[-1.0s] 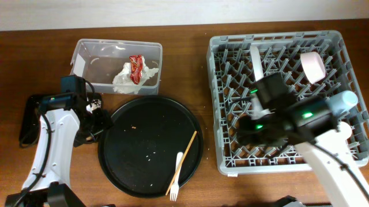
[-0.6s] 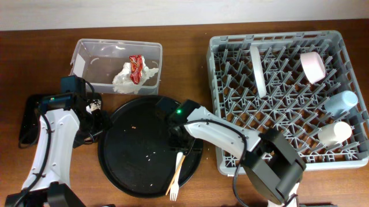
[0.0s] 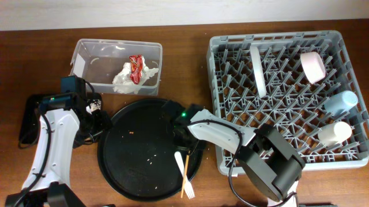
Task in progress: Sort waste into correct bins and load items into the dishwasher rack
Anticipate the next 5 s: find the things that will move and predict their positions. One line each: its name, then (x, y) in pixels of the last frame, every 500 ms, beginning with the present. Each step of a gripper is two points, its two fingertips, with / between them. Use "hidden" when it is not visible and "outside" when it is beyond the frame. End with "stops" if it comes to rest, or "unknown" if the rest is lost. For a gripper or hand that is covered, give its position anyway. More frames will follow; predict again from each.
wooden chopstick: (186, 163) (232, 139) (224, 133) stops
white plastic fork: (184, 175) (181, 175) (181, 175) (196, 157) (211, 139) (225, 121) stops
robot's left gripper: (86, 141)/(109, 129) (86, 142)/(109, 130) (86, 142)/(109, 130) (86, 142)/(109, 130) (86, 142)/(109, 130) (108, 129)/(133, 124) (81, 140)/(115, 136) (78, 143)/(113, 139) (78, 143)/(113, 139) (78, 143)/(113, 139) (94, 129)/(126, 130)
robot's right gripper: (189, 147)/(190, 147) (230, 117)/(230, 117) (189, 142)/(207, 136) (182, 175)/(185, 174) (230, 112)/(231, 112) (232, 106)/(252, 107) (268, 134)/(300, 137) (273, 137)/(305, 140) (261, 124)/(290, 125) stops

